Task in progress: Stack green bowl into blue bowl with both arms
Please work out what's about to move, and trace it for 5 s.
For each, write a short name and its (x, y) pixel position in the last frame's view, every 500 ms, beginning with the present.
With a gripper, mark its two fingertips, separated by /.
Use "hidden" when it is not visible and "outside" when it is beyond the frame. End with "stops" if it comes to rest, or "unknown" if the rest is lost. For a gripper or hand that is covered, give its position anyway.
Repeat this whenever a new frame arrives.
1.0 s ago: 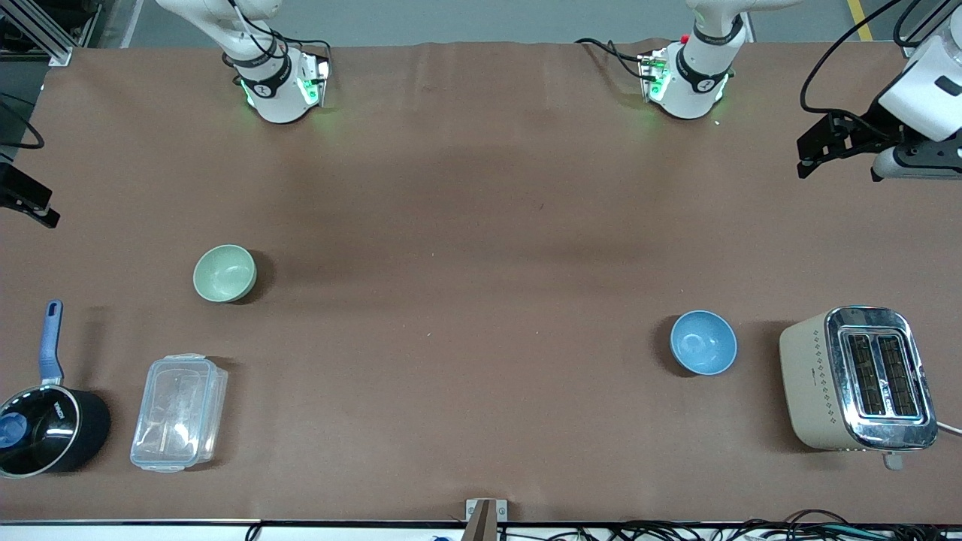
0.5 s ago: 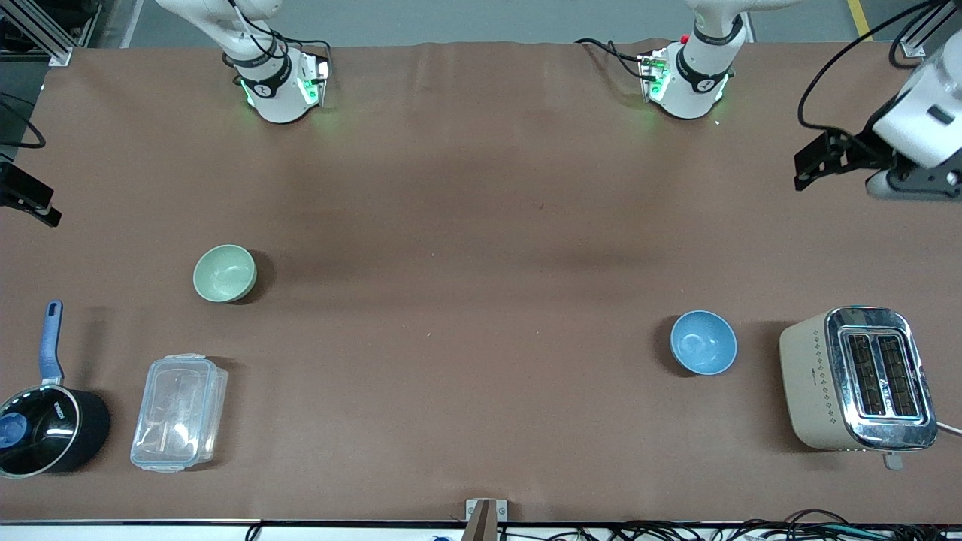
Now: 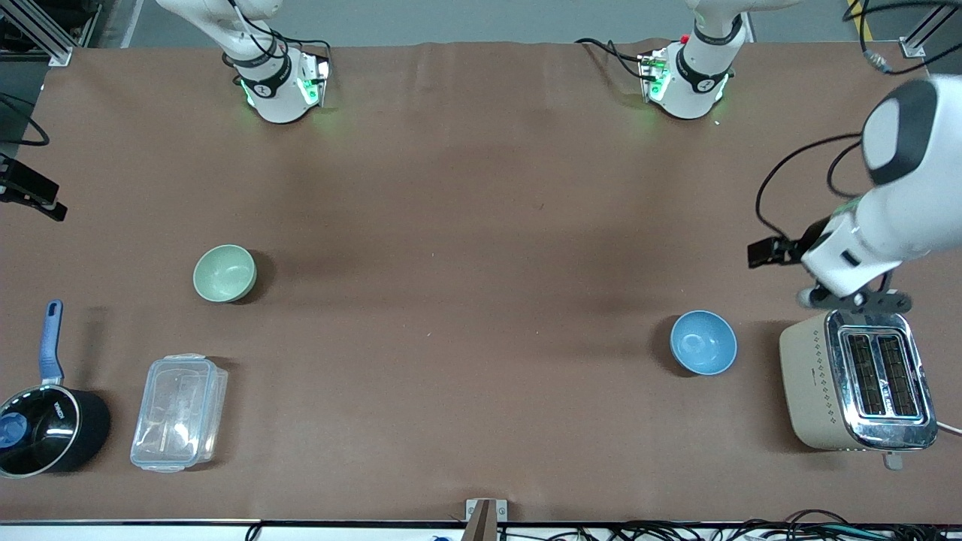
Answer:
green bowl: (224, 274) (224, 274) (224, 274) (224, 274) (224, 274) (230, 275) (262, 268) (383, 253) (445, 263) (457, 271) (455, 277)
blue bowl: (703, 343) (702, 343) (700, 343) (686, 344) (636, 348) (520, 309) (464, 283) (455, 280) stops
robot's left gripper: (751, 264)/(805, 268) (722, 320)/(767, 323) (720, 340)/(752, 341) (720, 346)/(723, 346) (671, 355)/(673, 355) (534, 302)/(536, 302) (483, 278)/(485, 279) (490, 302)/(522, 301) (658, 309)/(715, 301) (804, 272)/(869, 274) (823, 204)/(895, 207)
robot's right gripper: (3, 220)/(69, 220) (90, 261)/(140, 262) (173, 270)/(213, 270) (191, 277)/(228, 277) (202, 275)/(226, 275) (193, 279)/(194, 279) (225, 270)/(227, 270) (351, 246)/(353, 246) (431, 253)/(433, 254) (427, 262)/(428, 263) (429, 267)/(430, 268)

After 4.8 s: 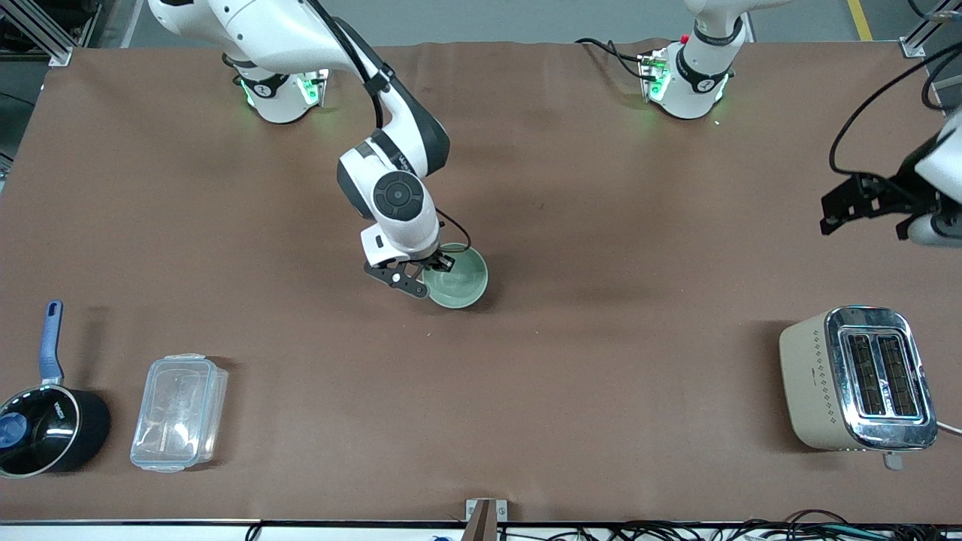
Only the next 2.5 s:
robot's left gripper: (825, 233)/(895, 237) (821, 182)/(893, 183) (824, 180)/(895, 181) (813, 185)/(882, 189) (801, 179)/(868, 186) (798, 175)/(864, 182)
robot's right gripper: (428, 265)/(430, 266) (428, 269)/(430, 270) (424, 264)/(438, 270) (307, 259)/(352, 273) (101, 247)/(159, 252) (0, 198)/(70, 197)

